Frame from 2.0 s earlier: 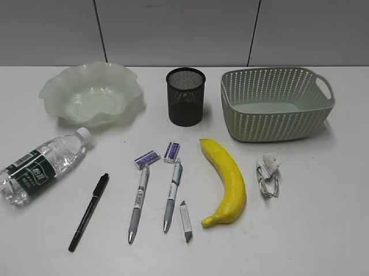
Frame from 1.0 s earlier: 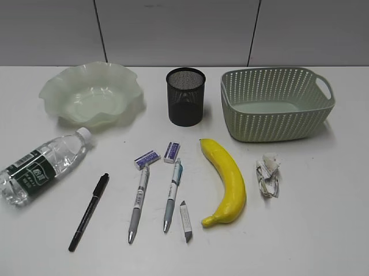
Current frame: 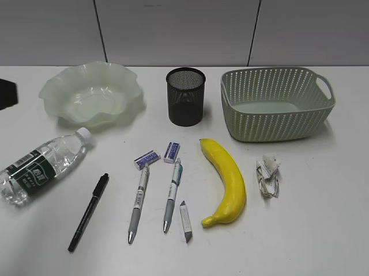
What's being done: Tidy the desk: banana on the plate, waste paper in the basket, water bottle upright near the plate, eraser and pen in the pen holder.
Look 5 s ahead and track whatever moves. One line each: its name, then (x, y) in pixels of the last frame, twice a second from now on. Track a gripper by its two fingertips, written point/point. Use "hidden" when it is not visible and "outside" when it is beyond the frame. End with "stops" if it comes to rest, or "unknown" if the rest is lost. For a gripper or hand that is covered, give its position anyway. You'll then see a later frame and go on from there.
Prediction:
yellow banana: (228, 184) (228, 184) (228, 184) (224, 185) (219, 184) (223, 126) (91, 39) (94, 63) (98, 88) (99, 94) (99, 94)
robot's left gripper: outside/(4, 96) (160, 126)/(171, 126) (212, 153)/(234, 150) (210, 162)/(236, 157) (219, 166)/(237, 162) (228, 110)/(248, 103) (101, 16)/(121, 20) (84, 69)/(98, 64) (69, 55)/(93, 46) outside outside

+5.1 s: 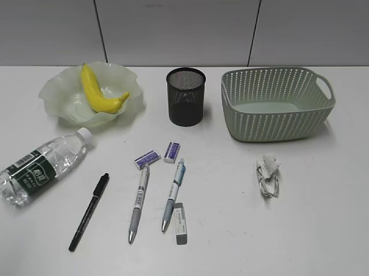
crumpled waste paper: (268, 176) (268, 176) (268, 176) (268, 176) (272, 164) (280, 117) (269, 91) (267, 108) stops
robot's left gripper: outside outside outside outside outside outside outside outside outside outside (14, 119)/(39, 129)
robot's right gripper: outside outside outside (261, 161)/(289, 155) (266, 175)/(269, 174) (280, 78)/(281, 77) (255, 90)/(279, 83) (316, 104)/(348, 95) outside outside outside

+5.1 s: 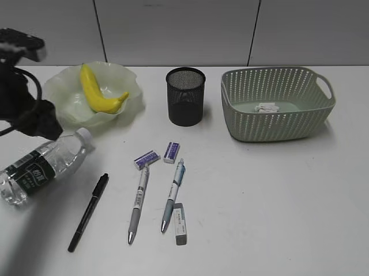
water bottle with green label: (43, 167) (43, 168) (44, 176) (45, 151) (50, 137) (56, 135) stops
robot's left gripper: (26, 123)/(52, 134) (51, 143)/(73, 159) (58, 154)/(75, 166) (51, 132)/(71, 142) (39, 127)/(64, 136) (46, 119)/(71, 123) (36, 108)/(70, 112) outside/(2, 75) outside stops
robot's right gripper: outside outside outside outside outside outside outside outside outside outside (179, 126)/(203, 112)

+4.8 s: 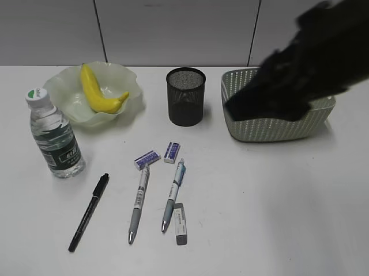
grey and white pen: (138, 204) (138, 204) (138, 204) (138, 204) (138, 204) (138, 204) (142, 203) (141, 170) (165, 73) (183, 50) (187, 64)
robot's right gripper: (228, 110)/(250, 91) (143, 153)/(166, 149) (124, 170)/(144, 168) (117, 160)/(137, 159) (134, 185)/(155, 183) (133, 188)/(153, 186) (135, 192)/(149, 191) (137, 163)/(143, 162) (166, 43)/(172, 42) (184, 26)/(189, 26) (180, 51)/(185, 50)

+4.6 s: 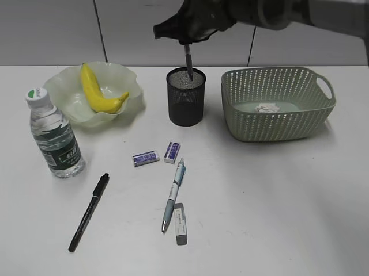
grey and white pen: (188, 53) (187, 68) (186, 83) (186, 86) stops
robot's left gripper: outside outside outside outside outside outside outside (32, 190)/(52, 195) (92, 206)/(112, 210) (84, 192)/(105, 197) (90, 197)/(110, 202)
robot's right gripper: (182, 36)/(187, 35) (181, 58)/(188, 57) (177, 52)/(197, 48) (234, 41)/(247, 37) (361, 87)/outside outside stops

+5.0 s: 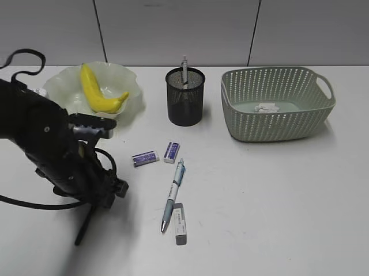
black marker pen: (93, 207) (123, 155) (153, 103) (182, 51) (182, 66) (180, 83) (179, 88) (179, 88) (179, 88) hidden hidden
robot's left gripper: (90, 197)/(110, 202) (111, 172)/(114, 172) (154, 20)/(157, 19) (183, 44)/(186, 44) (177, 60)/(193, 59) outside outside outside stops
robot's right gripper: outside outside outside outside outside outside outside outside outside (192, 137)/(211, 134) (162, 171)/(191, 169)

